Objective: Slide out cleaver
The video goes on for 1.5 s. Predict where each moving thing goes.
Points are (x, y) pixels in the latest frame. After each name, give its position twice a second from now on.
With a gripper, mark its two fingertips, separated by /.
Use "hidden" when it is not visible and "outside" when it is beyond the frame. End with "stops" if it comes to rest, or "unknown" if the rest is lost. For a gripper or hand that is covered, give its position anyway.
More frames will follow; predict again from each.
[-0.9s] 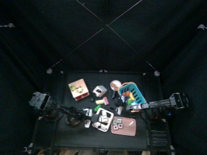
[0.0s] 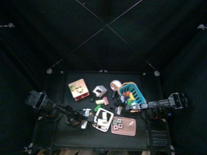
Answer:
left gripper: (98, 116)/(94, 127) (96, 114)/(92, 126) (94, 114)/(90, 126) (94, 114)/(90, 126)

